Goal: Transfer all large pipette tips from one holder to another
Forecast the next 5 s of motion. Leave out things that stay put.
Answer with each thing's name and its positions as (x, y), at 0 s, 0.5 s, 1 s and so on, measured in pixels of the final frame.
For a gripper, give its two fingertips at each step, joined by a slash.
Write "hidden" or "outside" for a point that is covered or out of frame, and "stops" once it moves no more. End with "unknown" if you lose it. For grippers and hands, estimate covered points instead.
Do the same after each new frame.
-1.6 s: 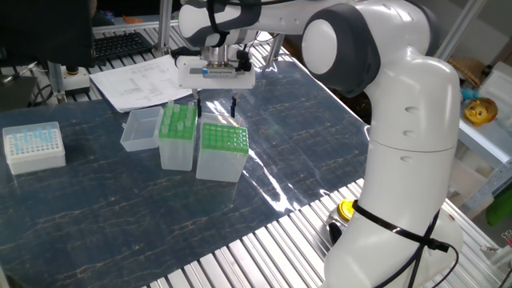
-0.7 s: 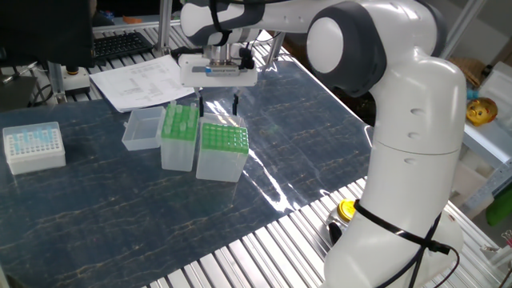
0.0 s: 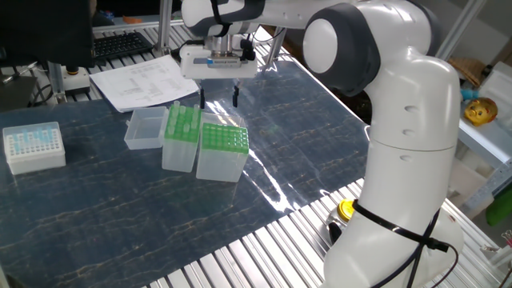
gripper: (232, 108)/(203, 109) (230, 108)/(202, 109) (226, 109)/(197, 109) (220, 111)/(191, 111) (211, 116)/(181, 115) (208, 118)/(178, 116) (208, 117)/(178, 115) (209, 116)/(179, 114) (209, 109)/(179, 107) stops

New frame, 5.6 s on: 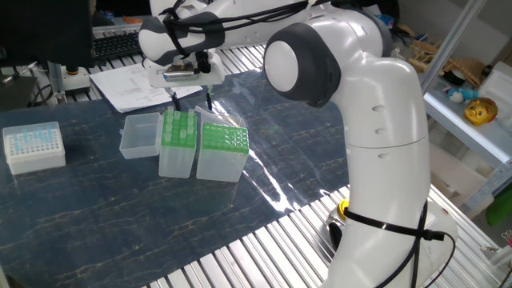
empty green-topped pipette tip box: (222, 150) (222, 150) (222, 150) (222, 150) (222, 150) (222, 150) (222, 150) (222, 150) (223, 138) stops
large clear pipette tip: (192, 127) (192, 127) (192, 127) (192, 127) (192, 127) (192, 127) (192, 127) (192, 127) (199, 124) (200, 124) (207, 121)
gripper: (208, 109)/(180, 111) (209, 111)/(182, 114) (210, 111)/(183, 115) (211, 110)/(184, 115) (212, 112)/(186, 117) (213, 111)/(187, 118) (213, 111)/(187, 118) (213, 111)/(187, 118) (213, 111)/(187, 118) (205, 113)/(195, 116) (206, 111)/(203, 112)

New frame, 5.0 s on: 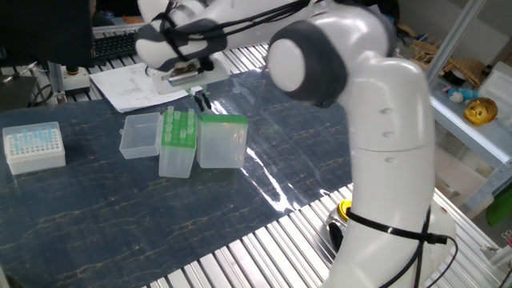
large clear pipette tip: (207, 121) (216, 114) (220, 110) (221, 108) (223, 101) (228, 96) (235, 96) stops
gripper: (206, 111)/(203, 112) (214, 102)/(211, 103) (221, 98)/(217, 98) (221, 97)/(217, 96) (222, 89)/(219, 88) (229, 86)/(225, 85) (237, 86)/(233, 84) stops

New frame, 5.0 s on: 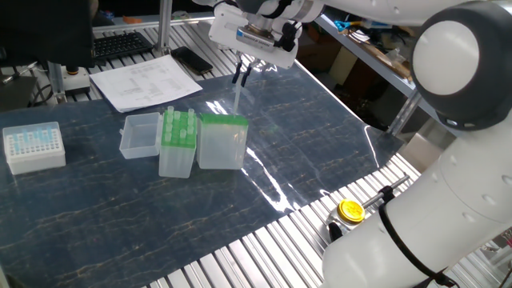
large clear pipette tip: (237, 98) (238, 97) (238, 96) (235, 100) (230, 106) (218, 107) (214, 109) (212, 110) (210, 111) (208, 112) (205, 114)
gripper: (240, 86)/(236, 84) (241, 84)/(238, 82) (242, 84)/(238, 82) (238, 91)/(234, 89) (233, 95)/(230, 92) (223, 98)/(219, 96) (215, 101)/(212, 98) (209, 103)/(206, 101) (210, 103)/(207, 101) (211, 104)/(207, 102) (207, 106)/(203, 104)

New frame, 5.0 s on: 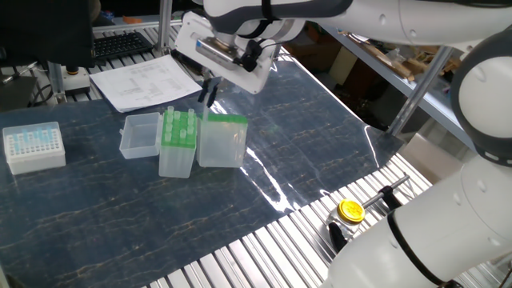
large clear pipette tip: (205, 114) (198, 114) (195, 114) (193, 115) (192, 116) (190, 117) (190, 119) (190, 122) (190, 125) (190, 128) (190, 131)
gripper: (205, 106)/(201, 104) (199, 106)/(196, 104) (196, 106)/(193, 104) (194, 103)/(190, 101) (193, 104)/(189, 102) (192, 108)/(188, 106) (189, 113)/(186, 111) (187, 116)/(184, 114) stops

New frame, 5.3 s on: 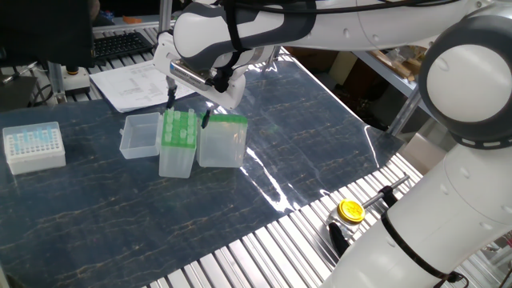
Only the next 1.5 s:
gripper: (190, 119)/(182, 115) (206, 126)/(174, 111) (214, 123)/(179, 114) (222, 119)/(186, 116)

